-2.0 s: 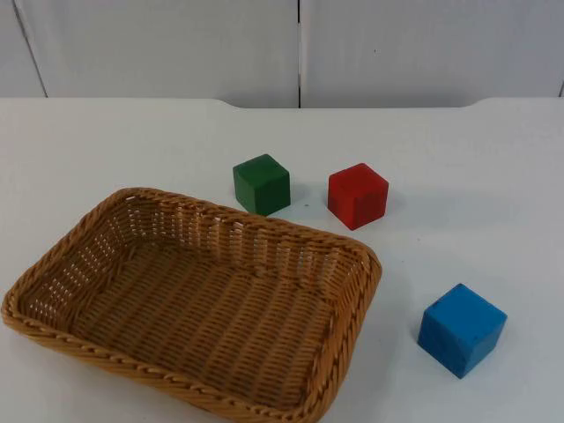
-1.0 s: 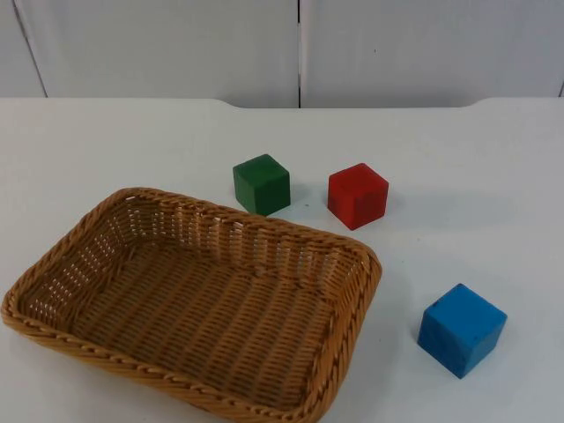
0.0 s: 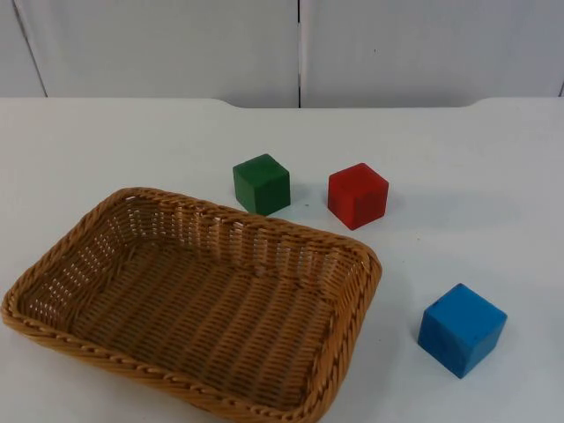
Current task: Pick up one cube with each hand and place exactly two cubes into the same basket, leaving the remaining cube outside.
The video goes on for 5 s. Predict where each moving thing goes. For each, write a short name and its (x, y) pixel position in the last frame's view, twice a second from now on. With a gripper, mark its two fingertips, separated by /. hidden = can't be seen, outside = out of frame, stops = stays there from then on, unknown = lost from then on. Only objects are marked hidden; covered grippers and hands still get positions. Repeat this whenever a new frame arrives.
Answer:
robot's left gripper: outside outside outside outside/(43, 40) (99, 69)/(166, 85) (185, 96)/(242, 115) (240, 125)/(293, 149) (257, 152)/(307, 180) (255, 161)/(301, 192) (253, 159)/(298, 192) (250, 145)/(293, 182)
robot's right gripper: outside outside outside outside outside (543, 278)/outside (503, 313)/outside (456, 330)/(522, 285) (434, 348)/(495, 302) stops

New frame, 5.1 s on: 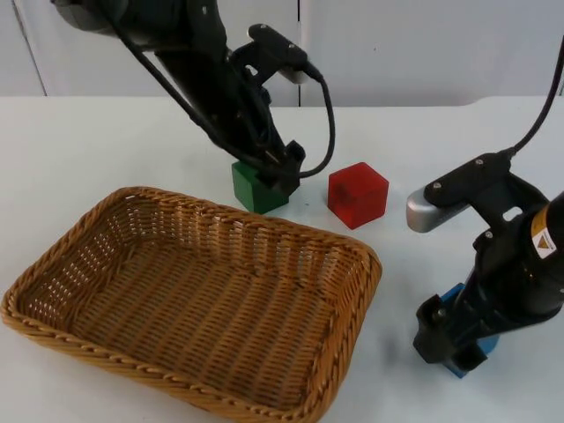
green cube: (260, 183) (261, 183) (261, 183) (259, 159) (256, 98) (249, 46) (243, 50) (223, 32) (175, 91) (132, 146) (81, 197)
blue cube: (462, 330) (462, 330) (464, 330) (485, 300) (527, 229) (562, 165) (562, 154) (562, 154) (562, 167) (553, 188) (465, 221)
robot's left gripper: (245, 150)/(287, 186) (241, 160)/(282, 197) (252, 170)/(277, 191) (256, 170)/(280, 188) (255, 92)/(282, 109) (245, 34)/(277, 48) (239, 39)/(273, 52) (212, 22)/(248, 36) (162, 82)/(200, 100) (133, 126)/(171, 147) (80, 181)/(119, 207)
robot's right gripper: (430, 347)/(490, 301) (430, 346)/(489, 301) (446, 337)/(479, 312) (467, 340)/(499, 314) (511, 246)/(550, 219) outside outside outside outside outside (471, 221)/(513, 200)

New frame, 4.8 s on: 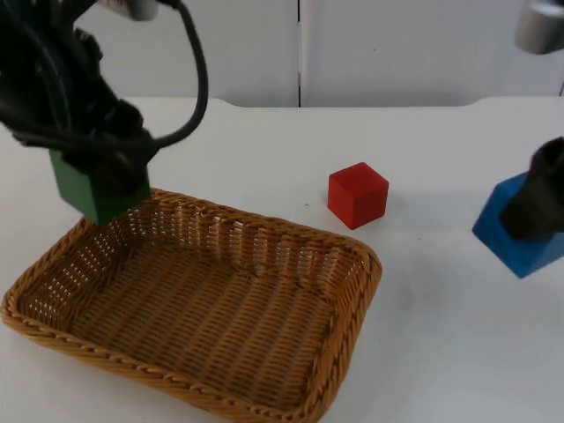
green cube: (99, 174) (55, 231) (70, 215) (81, 234) (91, 253) (101, 272) (112, 280) (122, 288) (126, 292) stops
blue cube: (524, 224) (377, 217) (300, 247) (294, 261) (288, 276) (282, 290) (278, 295) (274, 301) stops
robot's left gripper: (90, 160)/(129, 184) (44, 212)/(86, 233) (59, 200)/(101, 218) (75, 206)/(118, 220) (85, 250)/(126, 264) (88, 260)/(129, 273) (80, 258)/(140, 276) (68, 190)/(135, 208) outside/(70, 26) outside outside
robot's right gripper: (514, 225)/(558, 205) (365, 218)/(404, 193) (279, 248)/(315, 222) (268, 277)/(303, 250) (262, 296)/(296, 270) (261, 296)/(295, 269) (259, 297)/(296, 268) (243, 206)/(294, 174) outside outside outside

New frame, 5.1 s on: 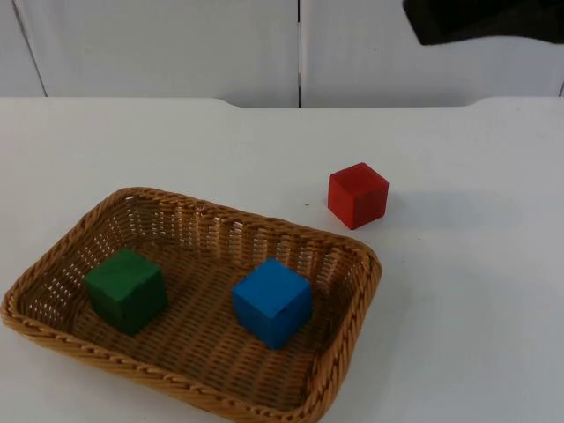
robot's right gripper: (439, 6)/outside outside outside outside outside outside outside outside outside outside outside

